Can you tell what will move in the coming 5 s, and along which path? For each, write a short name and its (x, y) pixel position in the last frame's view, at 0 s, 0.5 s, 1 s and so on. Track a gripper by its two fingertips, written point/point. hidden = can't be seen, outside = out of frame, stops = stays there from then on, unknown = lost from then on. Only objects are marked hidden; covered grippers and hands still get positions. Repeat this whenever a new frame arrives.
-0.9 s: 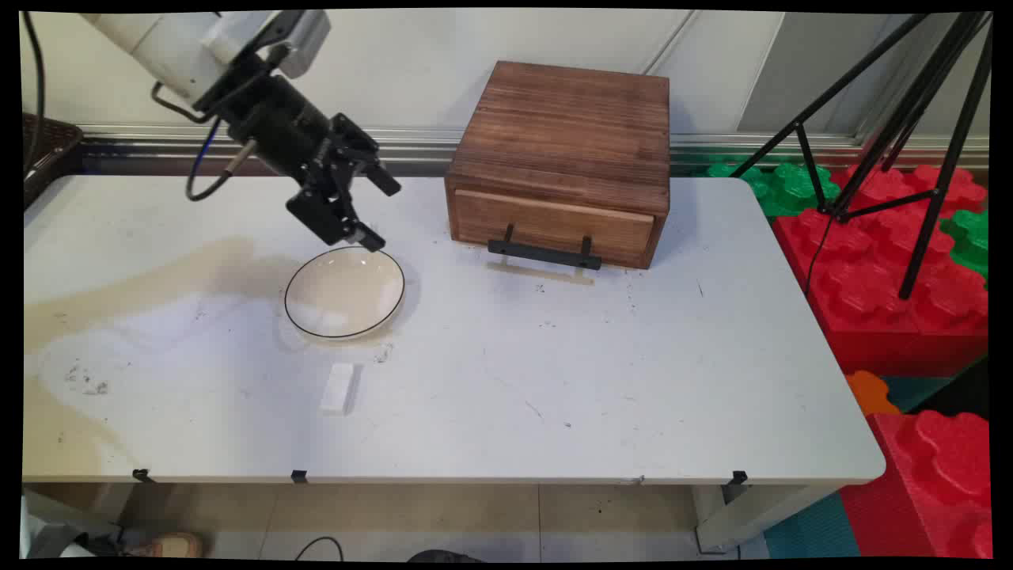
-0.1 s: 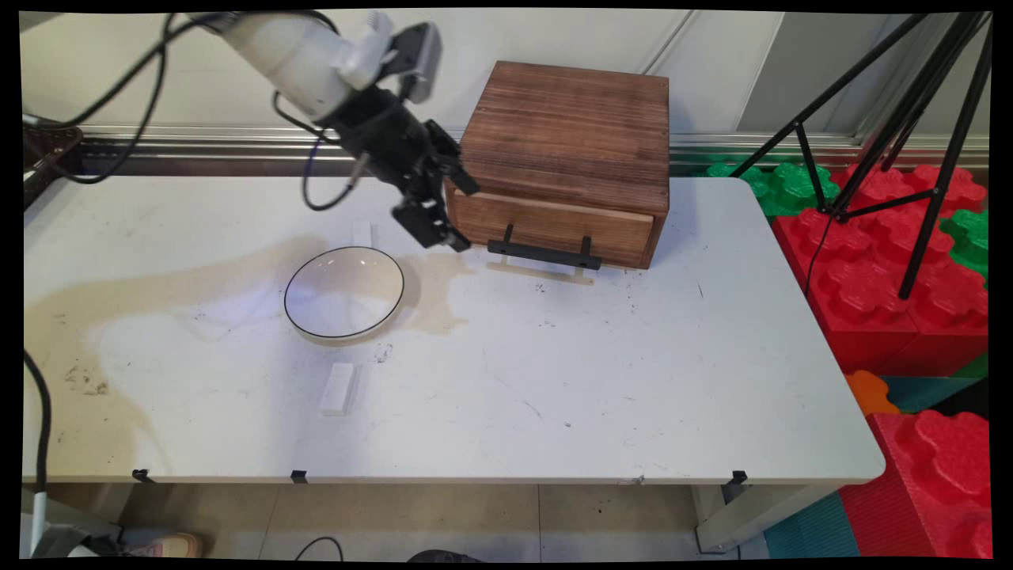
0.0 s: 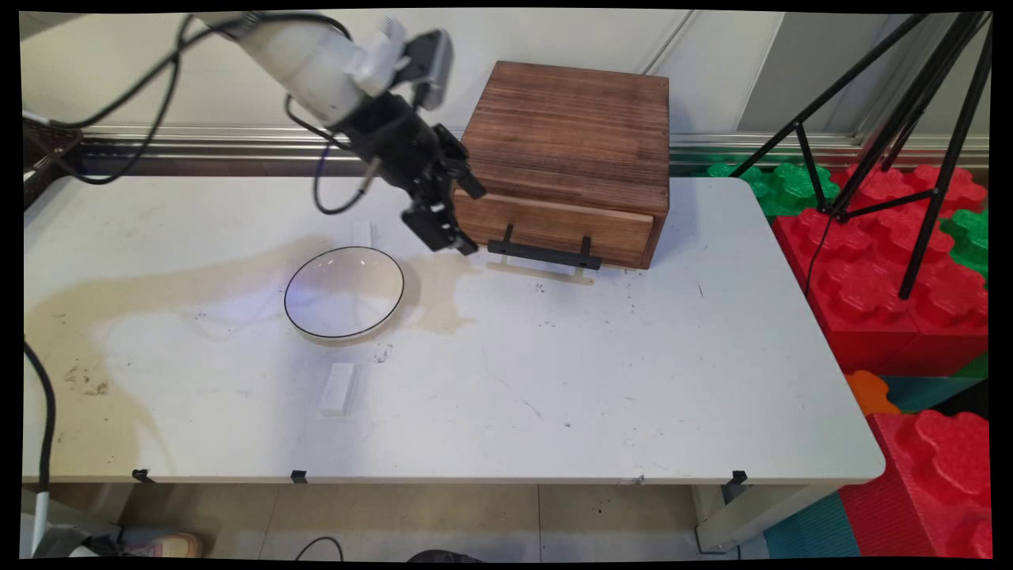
wooden drawer with black handle: (551, 231) (551, 231) (551, 231) (551, 231) (551, 231) (549, 240) (548, 253) (544, 270) (541, 285) (539, 298) (537, 308)
silver table knife: hidden hidden hidden hidden hidden hidden hidden (549, 220) (546, 244) (544, 263) (542, 277)
silver fork: hidden hidden hidden hidden hidden hidden (546, 223) (543, 254) (538, 280) (536, 303) (533, 319)
black robot gripper: (472, 250)/(480, 193) (487, 264)/(496, 209) (502, 279)/(513, 225) (514, 289)/(527, 239) (513, 296)/(527, 245) (514, 317)/(527, 263) (511, 350)/(524, 291) (506, 390)/(520, 327) (502, 429)/(516, 363) (496, 462)/(511, 392) (492, 487)/(508, 415)

